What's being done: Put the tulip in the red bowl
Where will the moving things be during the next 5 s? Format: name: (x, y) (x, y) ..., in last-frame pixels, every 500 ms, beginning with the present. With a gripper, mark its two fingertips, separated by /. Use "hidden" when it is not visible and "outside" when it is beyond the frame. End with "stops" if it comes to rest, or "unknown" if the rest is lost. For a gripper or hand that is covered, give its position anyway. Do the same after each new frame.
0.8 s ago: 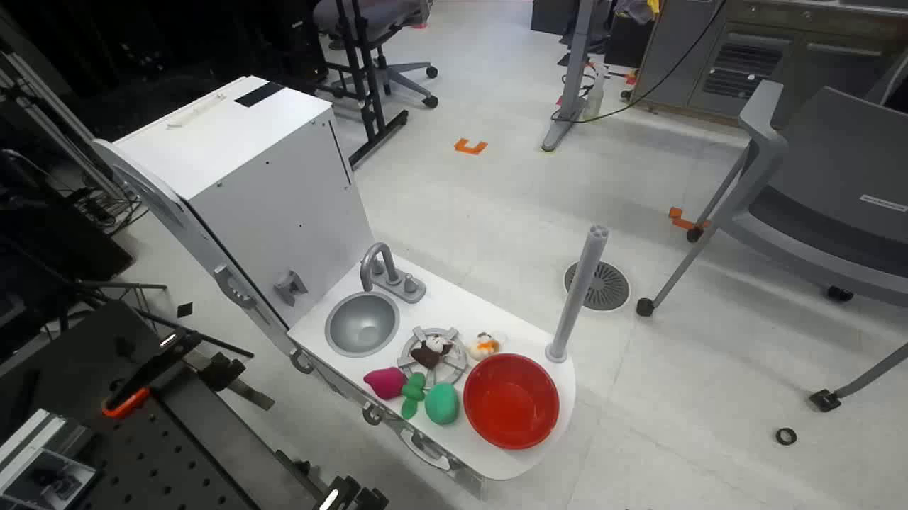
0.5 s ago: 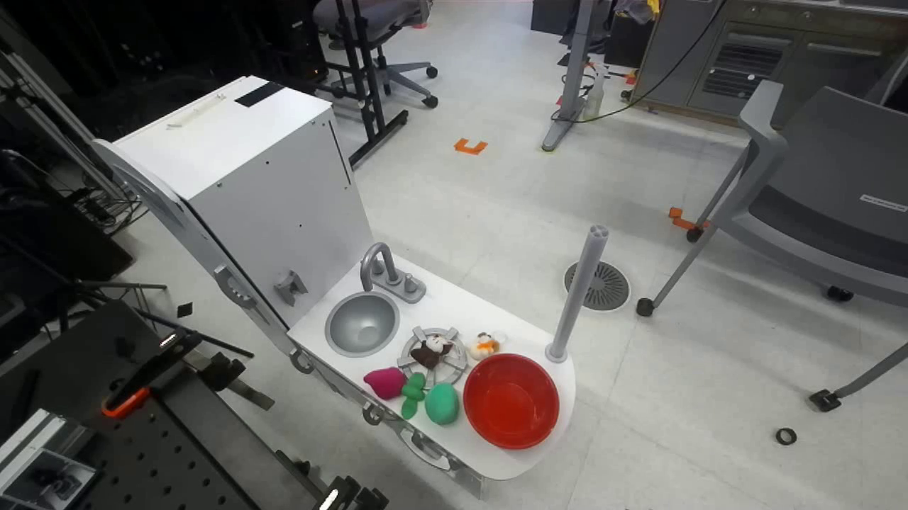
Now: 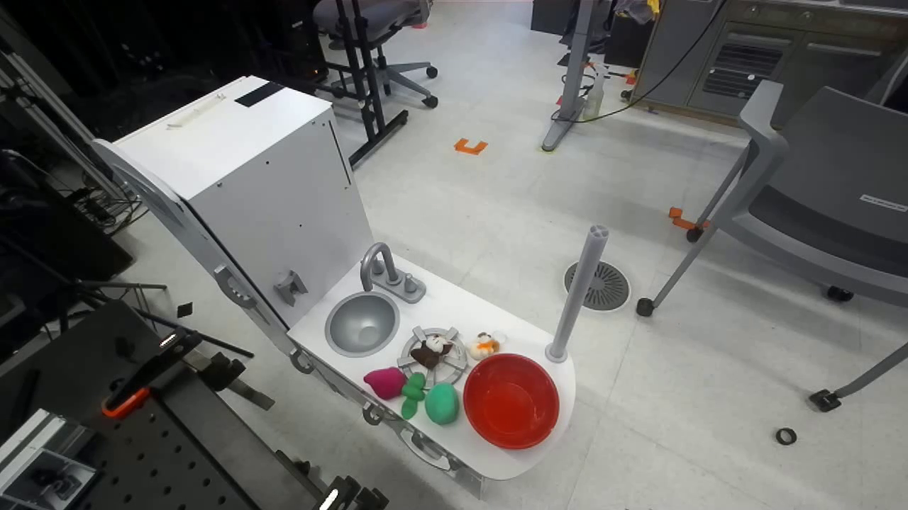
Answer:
pink plush tulip with green leaves: (396, 387) (396, 387) (396, 387) (396, 387) (396, 387) (396, 389) (396, 395) (393, 393) (387, 379) (391, 355) (436, 365)
gripper: outside (115, 173)/(69, 97) (275, 241)/(239, 180) (370, 354)/(342, 308) (392, 371)/(371, 338) (383, 391)/(365, 363) (391, 399)/(377, 378) (396, 390)/(392, 383) (371, 376)/(369, 374) (391, 347)/(389, 345) (434, 359)/(433, 356)

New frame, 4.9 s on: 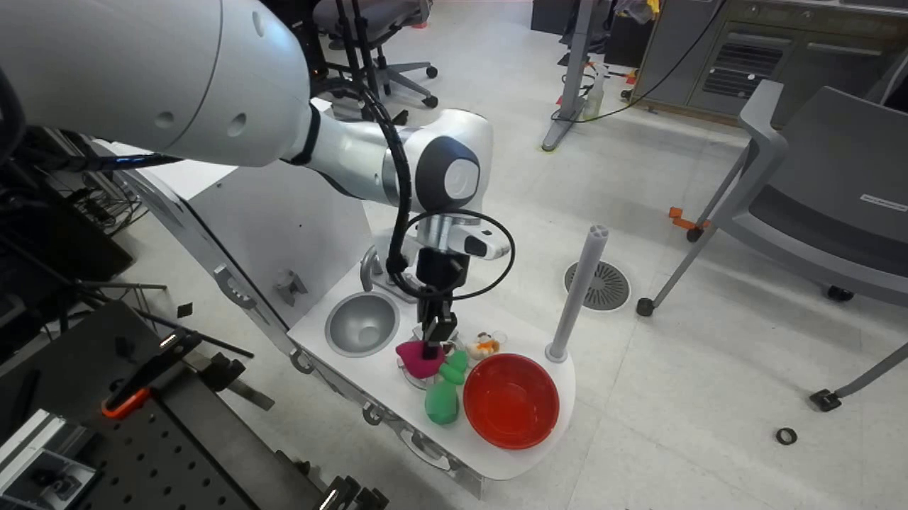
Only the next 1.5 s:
pink plush tulip with green leaves: (433, 363) (459, 379) (485, 395) (509, 409)
gripper: (429, 359)/(428, 356) (474, 368)/(473, 365) (497, 383)/(496, 379) (510, 411)/(504, 392)

